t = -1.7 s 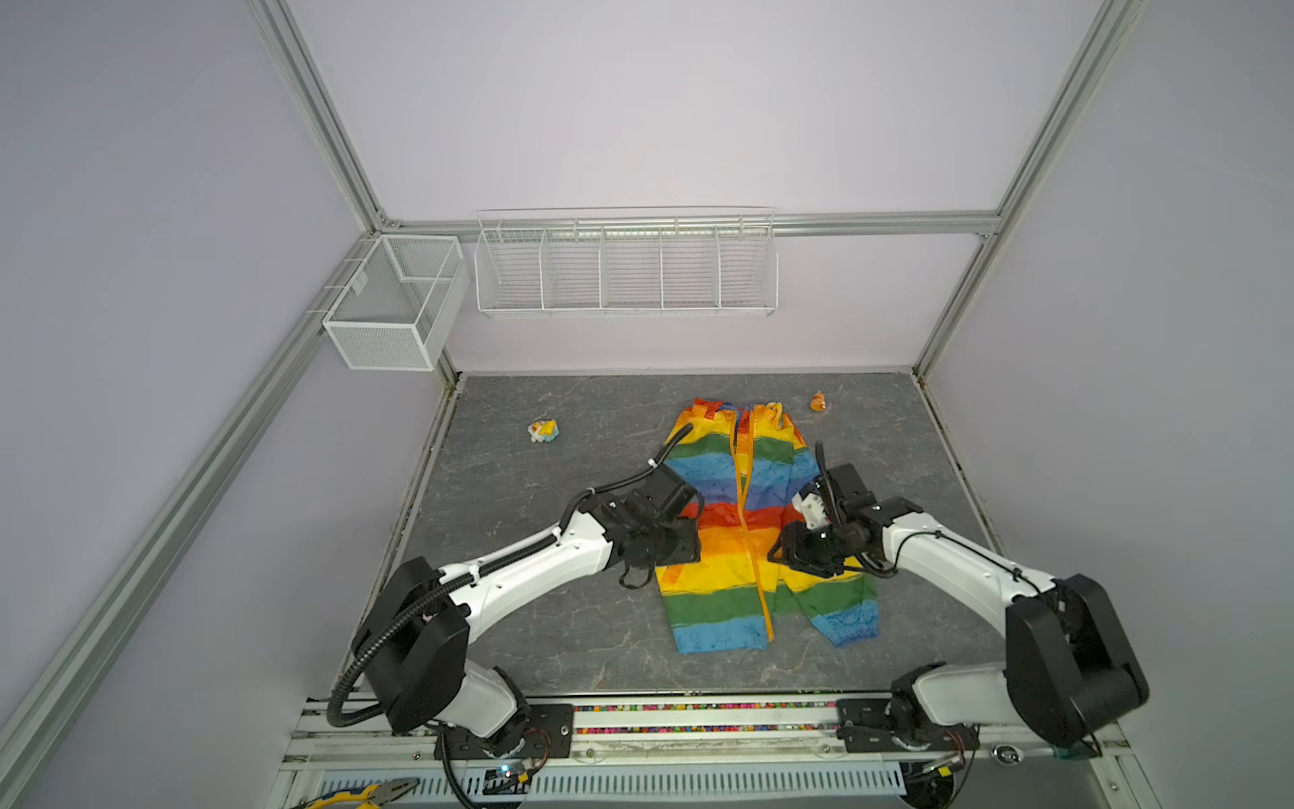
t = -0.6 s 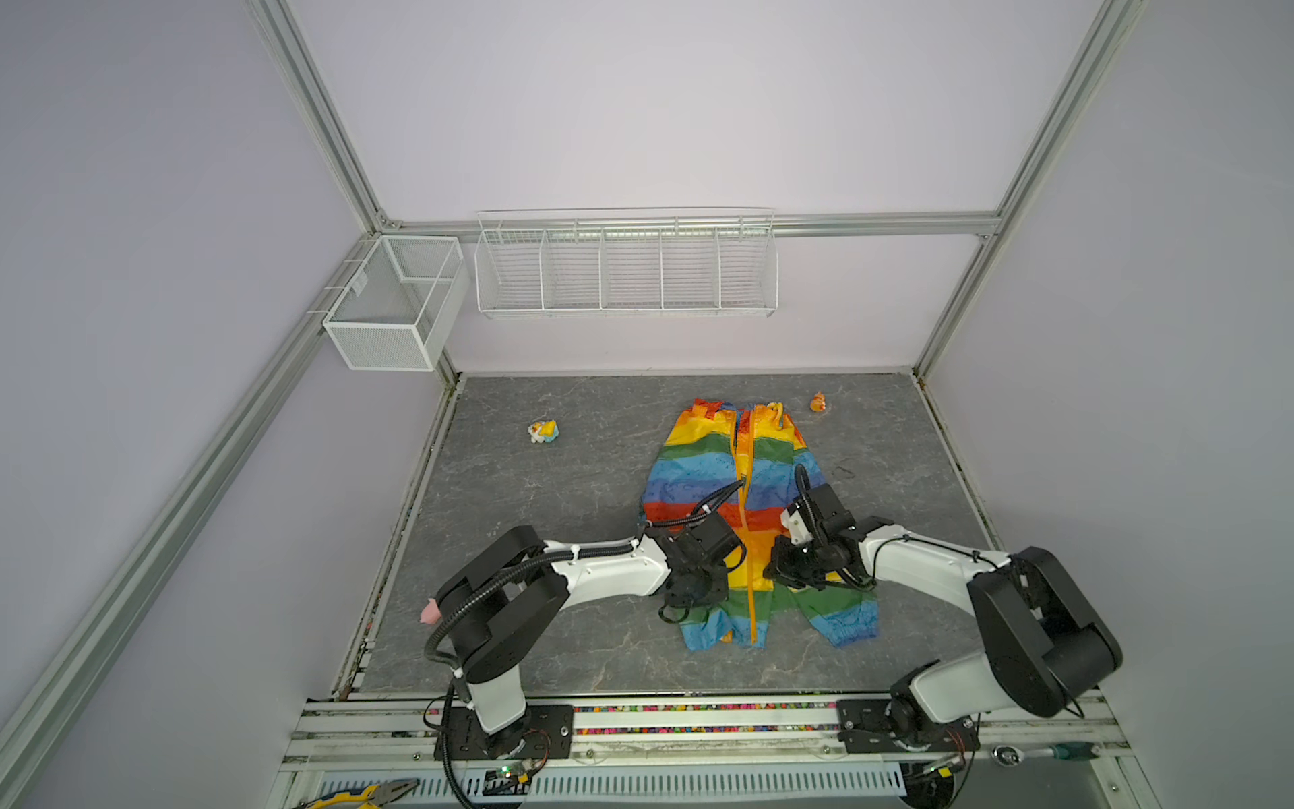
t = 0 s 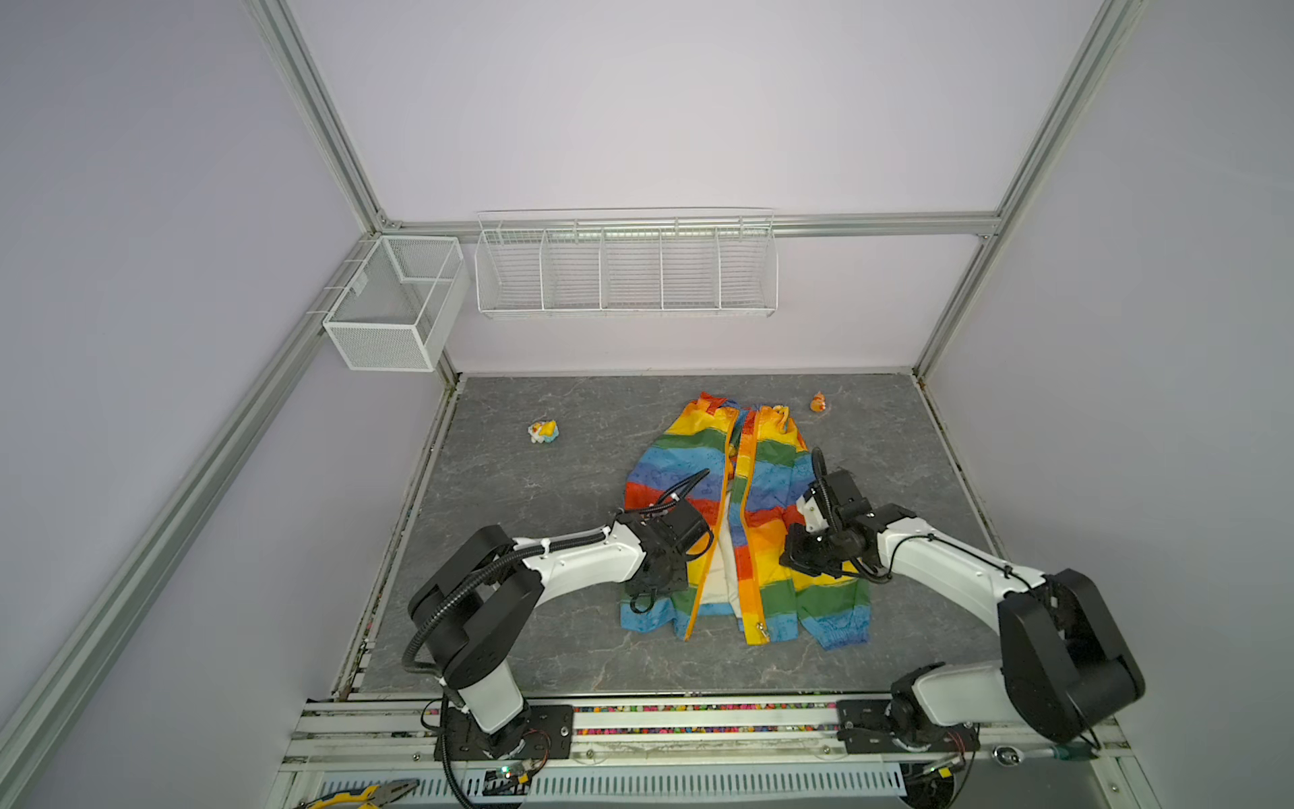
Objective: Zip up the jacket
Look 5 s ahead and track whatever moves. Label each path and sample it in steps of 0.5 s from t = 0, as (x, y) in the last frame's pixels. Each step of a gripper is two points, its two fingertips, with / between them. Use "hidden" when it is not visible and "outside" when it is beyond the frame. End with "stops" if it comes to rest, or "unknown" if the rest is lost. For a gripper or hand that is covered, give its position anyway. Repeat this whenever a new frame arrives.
rainbow striped jacket: (742, 526) (740, 528) (740, 528) (739, 525) (733, 509) (728, 493) stops
left gripper: (667, 591)/(677, 580) (667, 580)/(677, 569) (708, 585)/(713, 572) (747, 585)/(747, 573) (741, 557)/(744, 544) (736, 530)/(740, 516) (731, 561)/(736, 548) (737, 565)/(741, 554) (740, 565)/(744, 555) (743, 565)/(747, 555) (754, 548)/(757, 538)
right gripper: (780, 558)/(789, 568) (779, 553)/(787, 563) (772, 563)/(780, 573) (765, 569)/(773, 580) (761, 545)/(769, 555) (756, 520)/(764, 530) (754, 563)/(762, 575) (742, 581)/(750, 593) (739, 584)/(747, 596) (738, 585)/(746, 597) (744, 564)/(751, 574)

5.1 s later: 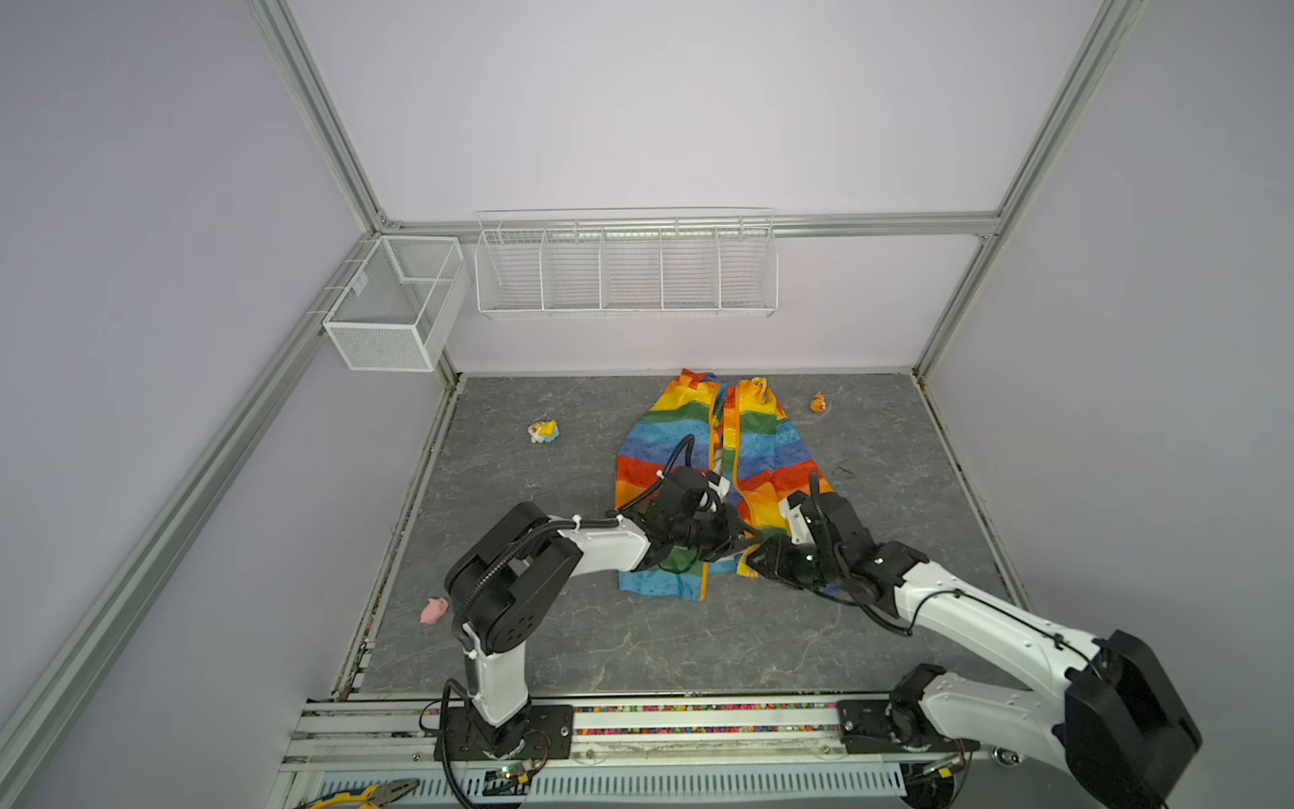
left gripper: (758, 542)/(760, 532) (764, 533)/(766, 521) (768, 530)/(772, 518) (763, 525)/(765, 514) (763, 523)/(765, 513) (764, 522)/(766, 512) (763, 531)/(765, 520) (762, 532)/(764, 524) (763, 516)/(764, 508) (766, 505)/(766, 497) (766, 504)/(766, 494)
right gripper: (746, 556)/(752, 566) (746, 554)/(752, 565) (750, 545)/(756, 556) (764, 539)/(768, 549) (765, 535)/(769, 544) (764, 532)/(768, 540) (764, 528)/(768, 537) (764, 526)/(768, 534) (767, 521)/(770, 529) (762, 511)/(764, 520) (758, 507)/(760, 516)

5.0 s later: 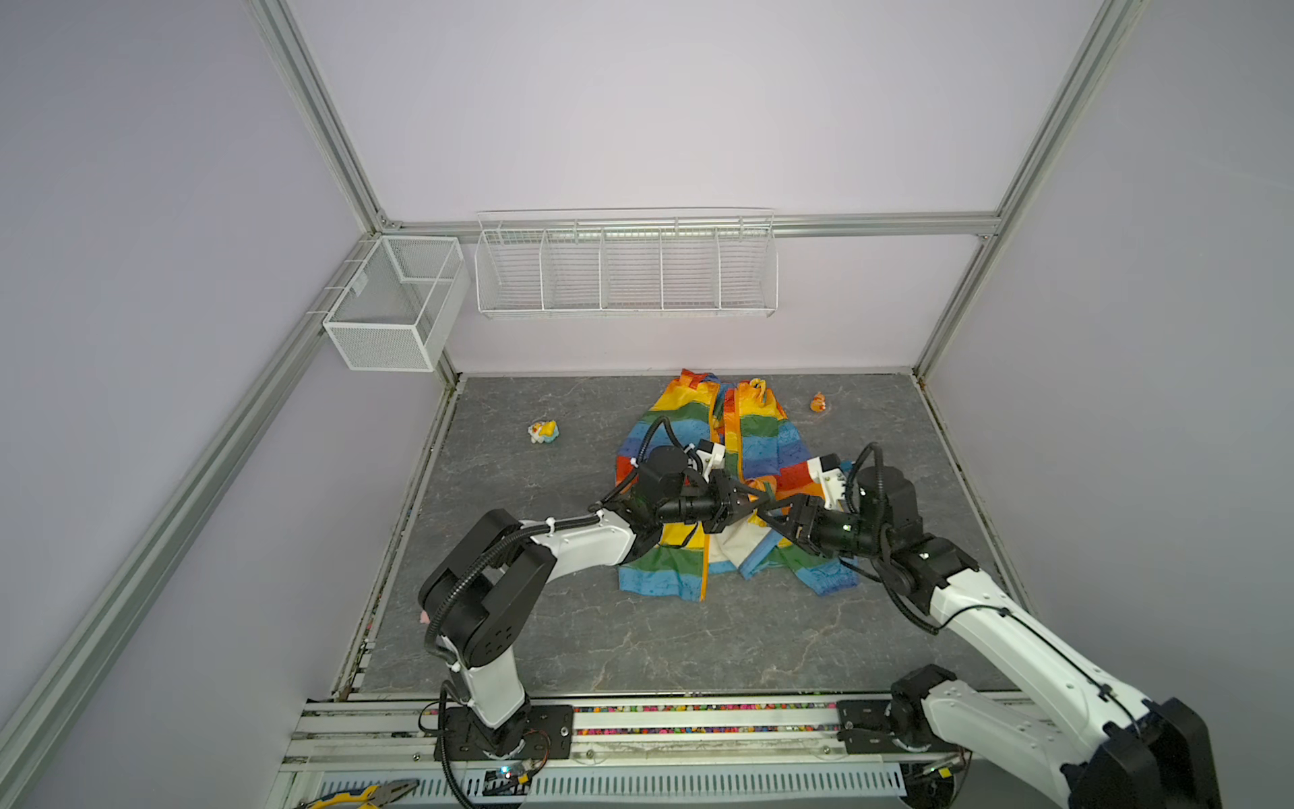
right gripper: (758, 508)/(760, 516) (754, 504)/(758, 514) (760, 510)/(762, 518) (765, 515)/(767, 523) (766, 519)/(769, 527) (763, 522)/(767, 531) (763, 528)/(767, 538) stops

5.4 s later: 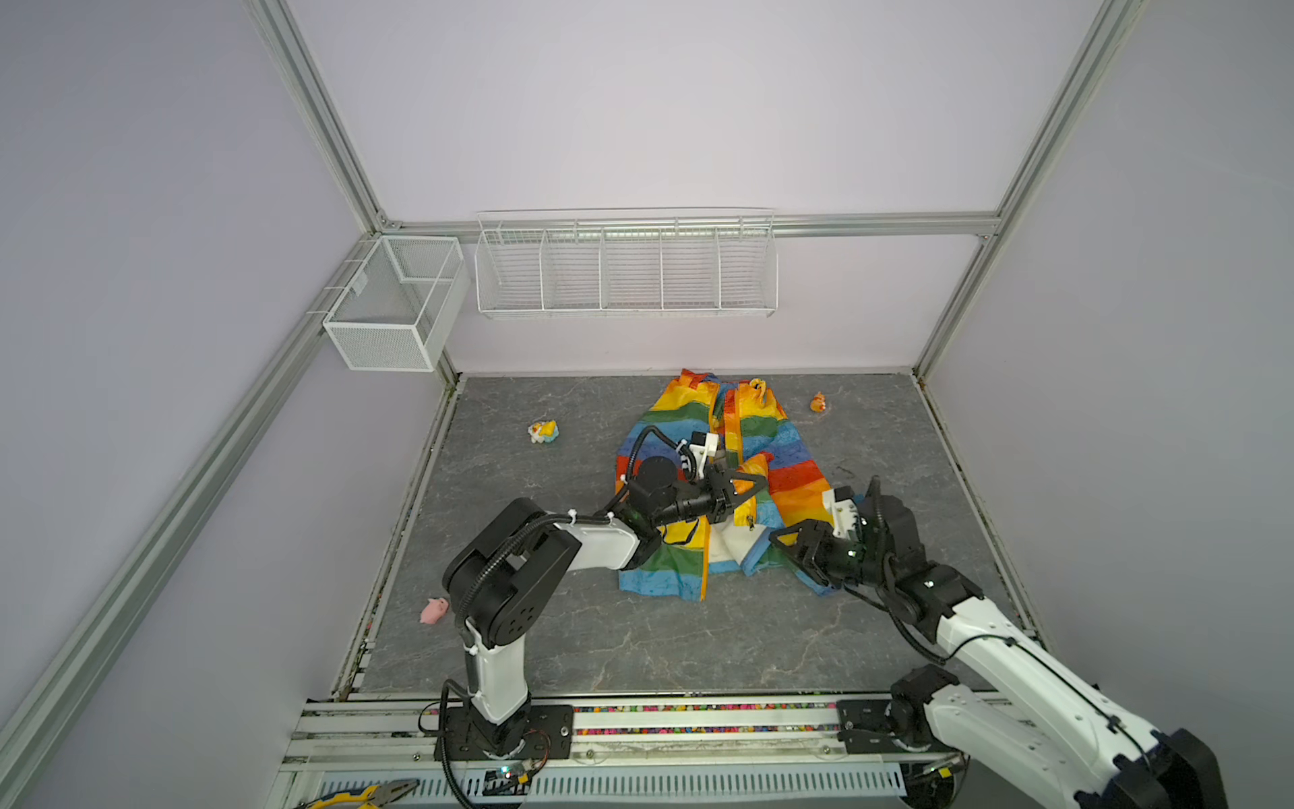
left gripper: (762, 487)/(764, 479) (766, 492)/(767, 482) (769, 500)/(769, 490) (777, 504)/(777, 496) (793, 515)/(795, 506) (784, 512)/(786, 502) (761, 508)/(764, 498) (717, 532)/(721, 518) (679, 570)/(683, 554) (678, 580)/(684, 569) (679, 584)/(685, 574)
right gripper: (770, 532)/(774, 542) (774, 531)/(776, 541) (772, 527)/(774, 537) (777, 527)/(780, 537) (780, 524)/(784, 536) (783, 522)/(787, 534) (783, 518)/(787, 530) (760, 526)/(763, 538) (719, 549)/(723, 559) (698, 562)/(707, 573) (693, 561)/(706, 575)

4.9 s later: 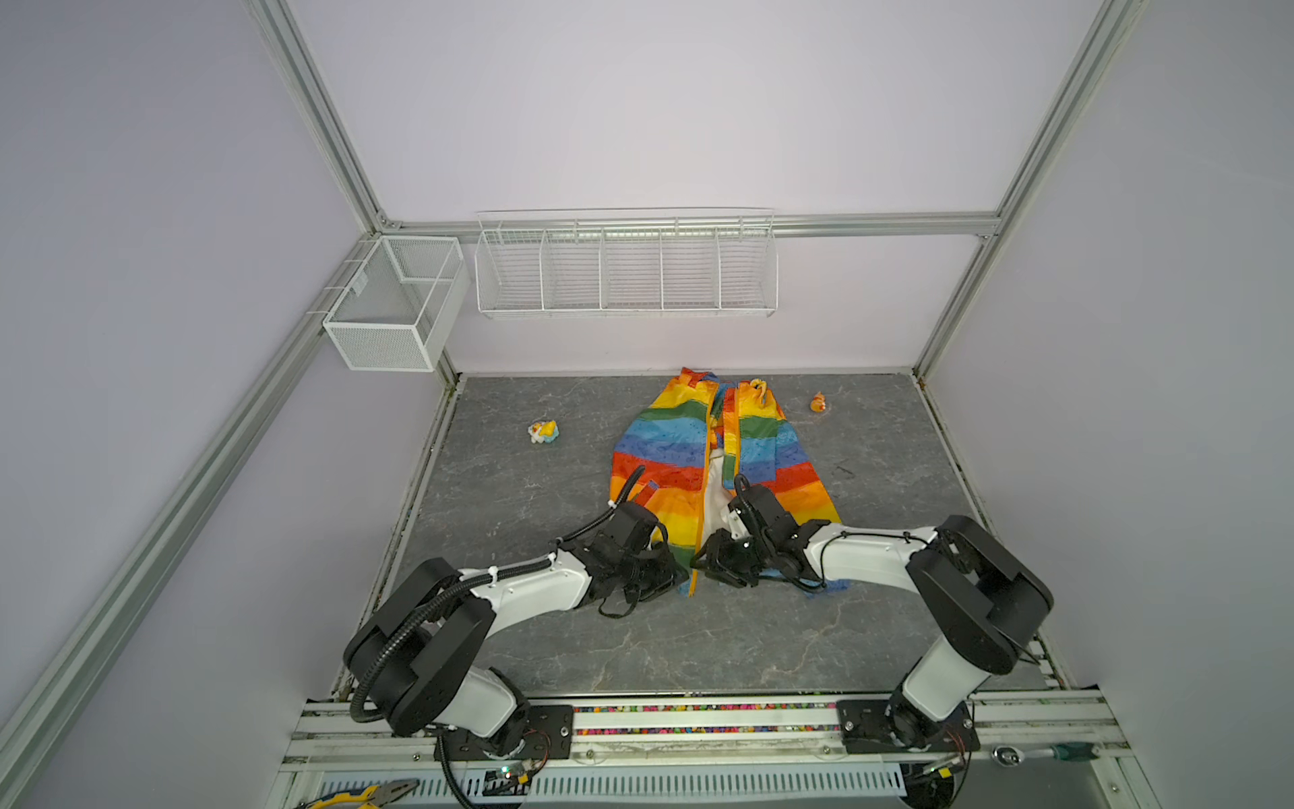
left gripper: (681, 580)/(687, 570) (677, 583)/(683, 572) (682, 571)/(686, 559) (683, 569)/(686, 556) (683, 570)/(678, 556) (689, 567)/(670, 551) (689, 569)/(669, 551) (686, 576)/(675, 552) (689, 569)/(676, 548) (695, 559)/(673, 546) (702, 556)/(679, 546)

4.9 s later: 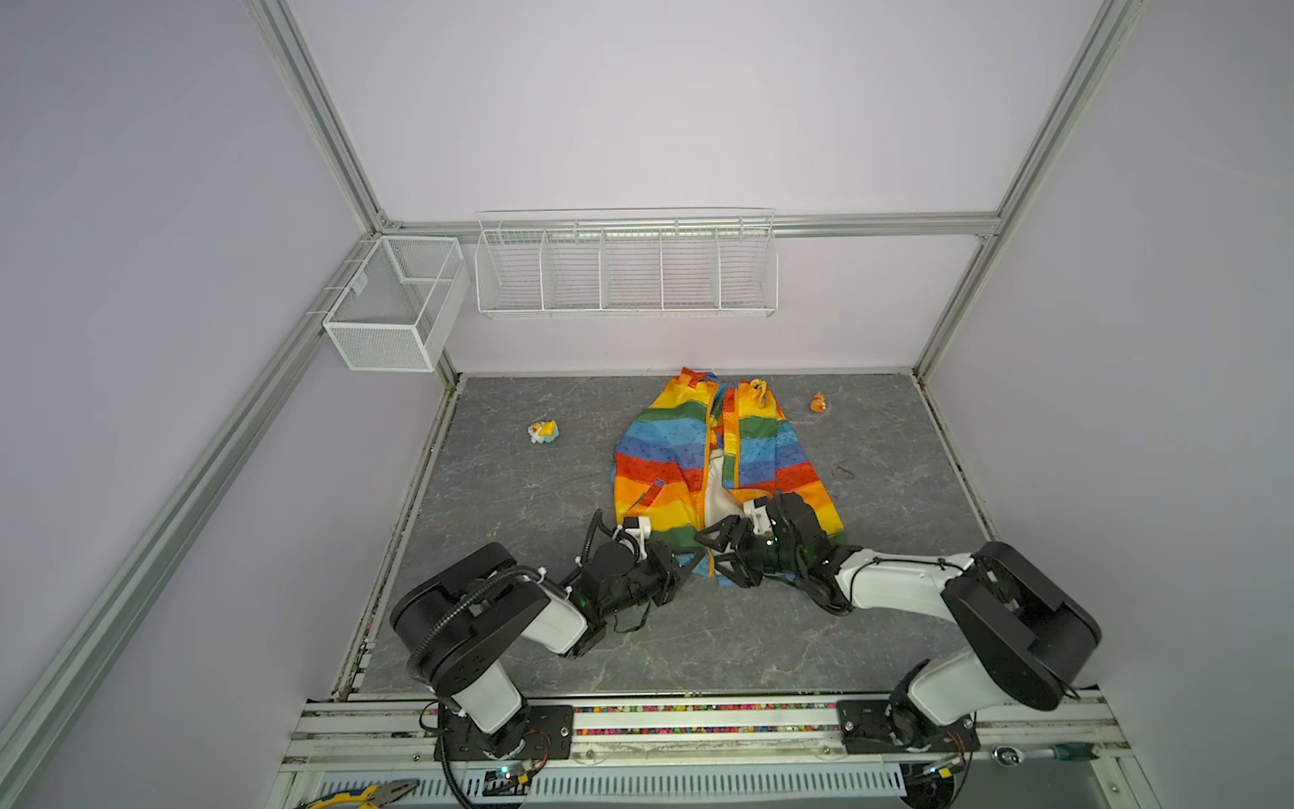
left gripper: (702, 556)/(679, 546) (702, 554)/(677, 546) (704, 562)/(681, 538) (708, 562)/(684, 542) (700, 561)/(679, 544) (702, 558)/(679, 542) (702, 558)/(679, 542) (703, 558)/(681, 542) (704, 558)/(683, 542) (696, 546)/(682, 530) (687, 531)/(679, 516)
right gripper: (696, 536)/(716, 560) (689, 534)/(712, 554) (677, 532)/(693, 542) (684, 528)/(696, 538) (685, 528)/(696, 538) (683, 528)/(696, 538) (683, 528)/(696, 538) (685, 528)/(696, 538) (689, 528)/(700, 543) (722, 523)/(732, 541) (764, 516)/(770, 536)

